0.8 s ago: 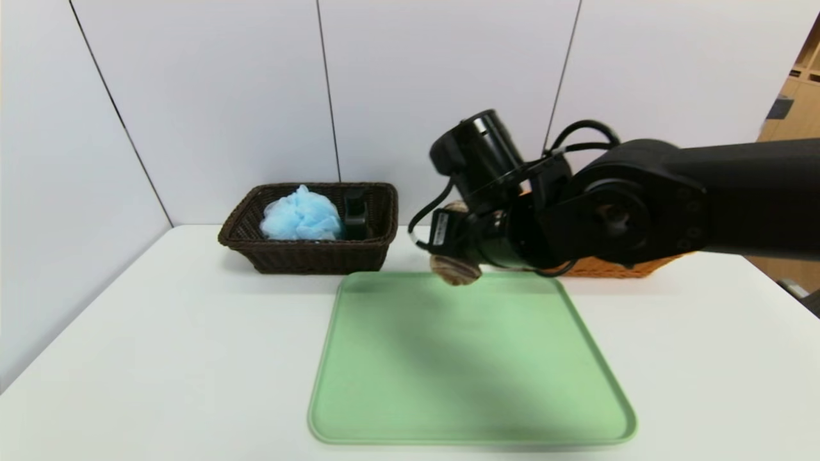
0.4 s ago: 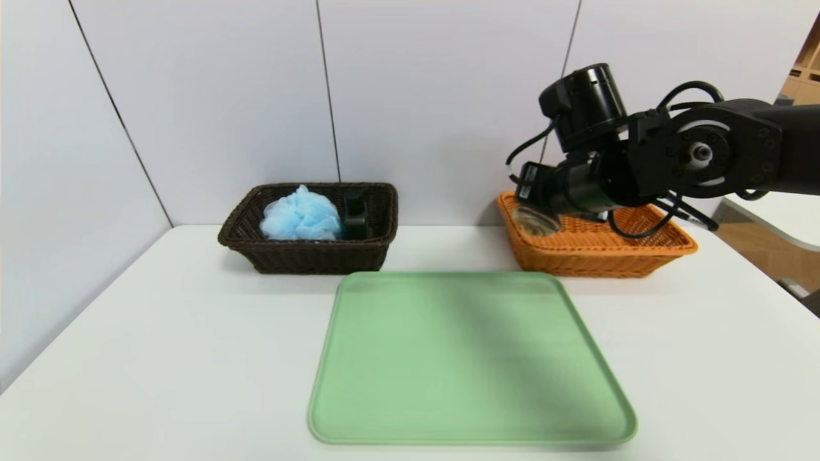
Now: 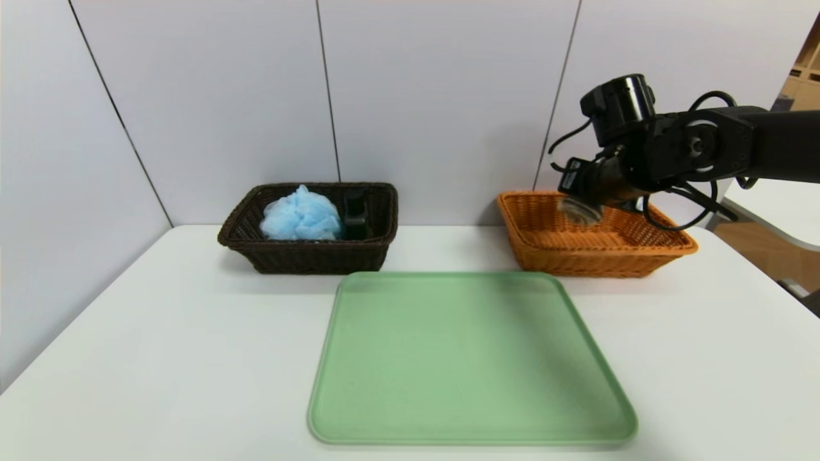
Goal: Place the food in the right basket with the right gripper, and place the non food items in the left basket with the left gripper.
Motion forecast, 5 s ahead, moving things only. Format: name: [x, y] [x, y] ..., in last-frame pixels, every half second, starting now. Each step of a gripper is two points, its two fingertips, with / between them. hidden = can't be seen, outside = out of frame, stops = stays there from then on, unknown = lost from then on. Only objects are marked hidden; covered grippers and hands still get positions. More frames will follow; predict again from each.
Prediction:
striped bread roll: [583, 200] [584, 211] [585, 220] stops
right gripper: [564, 197]/[602, 204] [565, 209]/[602, 216] [561, 213]/[609, 224] [575, 194]/[629, 207] [603, 161]/[656, 173] outside outside outside outside outside outside

